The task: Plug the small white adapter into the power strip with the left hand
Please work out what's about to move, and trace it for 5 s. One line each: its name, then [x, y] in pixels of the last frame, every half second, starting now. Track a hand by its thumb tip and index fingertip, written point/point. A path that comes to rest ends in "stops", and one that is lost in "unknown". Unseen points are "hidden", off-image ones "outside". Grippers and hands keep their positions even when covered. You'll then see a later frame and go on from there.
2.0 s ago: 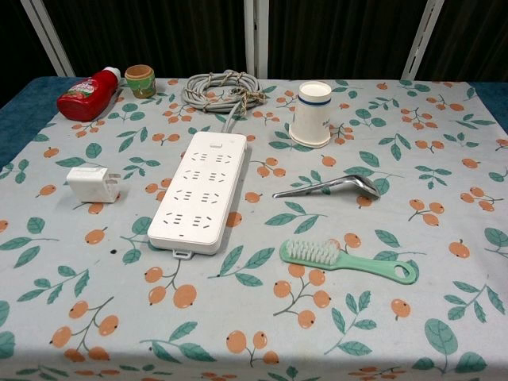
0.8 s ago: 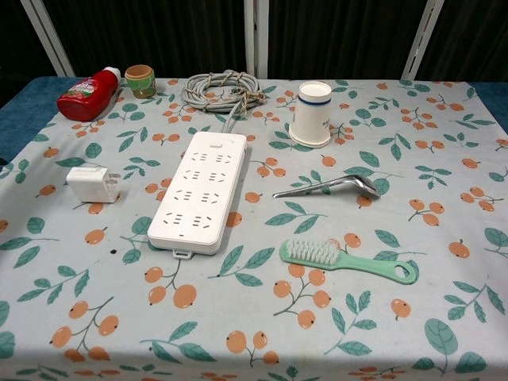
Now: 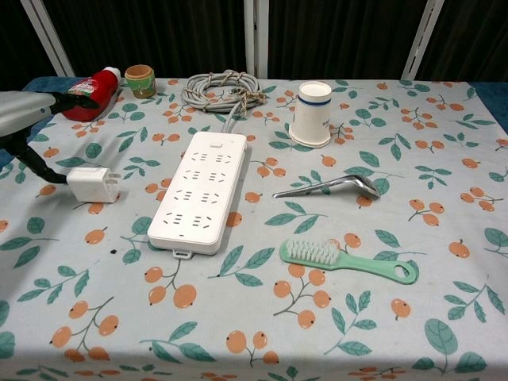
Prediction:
small white adapter: [93, 185] [113, 184] [137, 190] [137, 190] [137, 190] [138, 189] [145, 166] [163, 147] [179, 151] [184, 155] [183, 154]
five-fingered robot hand: [69, 180]/[99, 106] [96, 168]/[132, 94] [119, 175]/[158, 98] [110, 192]/[148, 131] [129, 205]/[148, 172] [131, 199]/[142, 172] [139, 174]/[145, 150] [159, 156]/[167, 132] [176, 158]/[187, 135] [181, 161]/[192, 138] [180, 160]/[191, 138]

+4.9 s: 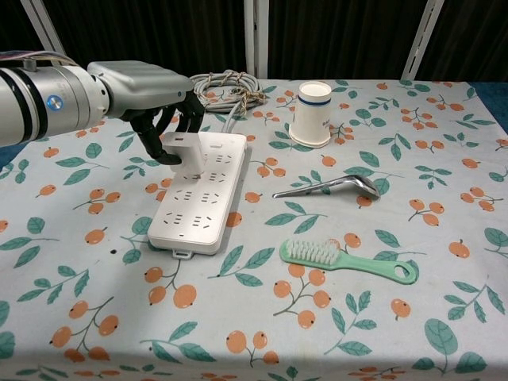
white power strip: [199, 192] [199, 192] [199, 192] [204, 192] [210, 191] stops
five-fingered robot hand: [182, 160]/[192, 138] [175, 161]/[186, 139] [177, 165]/[187, 142] [184, 167]/[195, 144] [190, 167]/[204, 144] [190, 167]/[214, 141] [194, 158]/[225, 122] [223, 98]/[219, 89] [241, 88]/[232, 83] [250, 92]/[239, 88] [256, 99]/[245, 94]

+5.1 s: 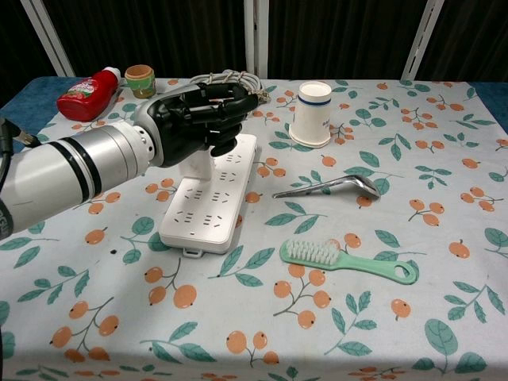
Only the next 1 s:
five-fingered robot hand: [257, 99]/[247, 95] [257, 106]/[247, 100] [201, 18]/[189, 12]

